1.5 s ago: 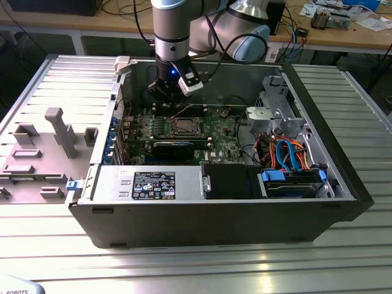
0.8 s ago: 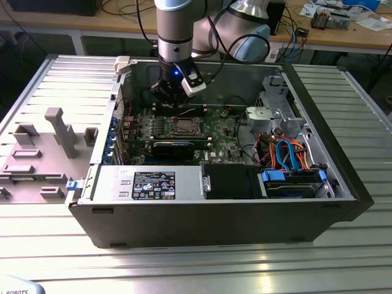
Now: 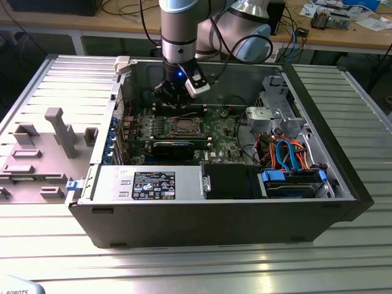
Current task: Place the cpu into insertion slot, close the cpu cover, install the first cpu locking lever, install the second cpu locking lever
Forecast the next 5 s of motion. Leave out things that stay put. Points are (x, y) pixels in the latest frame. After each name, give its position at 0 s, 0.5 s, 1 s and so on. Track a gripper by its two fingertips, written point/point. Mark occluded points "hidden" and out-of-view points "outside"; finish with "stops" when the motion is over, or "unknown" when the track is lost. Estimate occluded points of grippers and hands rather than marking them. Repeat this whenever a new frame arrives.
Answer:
gripper: (179, 115)/(178, 115) (181, 116)/(180, 116) (183, 116)/(182, 116) (185, 116)/(185, 116) (188, 115)/(188, 115) (190, 119)/(190, 119) (190, 112)/(190, 112) (191, 110)/(190, 110) (191, 110)/(190, 110) (191, 109)/(190, 110) (191, 113)/(191, 113)

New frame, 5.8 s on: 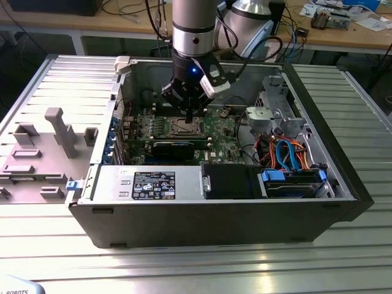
gripper: (189, 122)/(189, 122) (185, 124)/(185, 124) (182, 126)/(182, 126) (178, 126)/(177, 126) (176, 129)/(176, 129) (175, 132)/(175, 132) (172, 135)/(172, 135) stops

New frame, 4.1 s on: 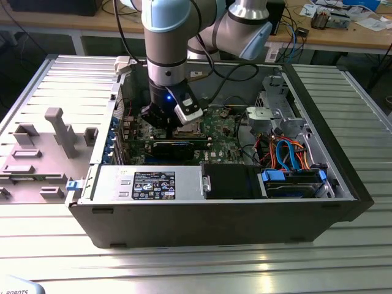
gripper: (170, 138)/(170, 138) (170, 137)/(170, 137) (170, 137)/(170, 137) (170, 136)/(170, 136) (170, 133)/(170, 133) (170, 129)/(170, 129) (171, 128)/(171, 128) (171, 130)/(171, 130) stops

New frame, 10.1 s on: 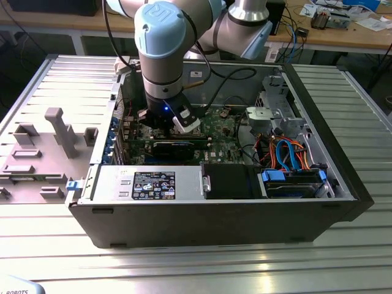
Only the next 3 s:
gripper: (168, 134)/(167, 134) (167, 133)/(167, 133) (167, 132)/(167, 132) (168, 135)/(168, 135) (171, 134)/(171, 134) (176, 130)/(176, 130) (183, 130)/(182, 130)

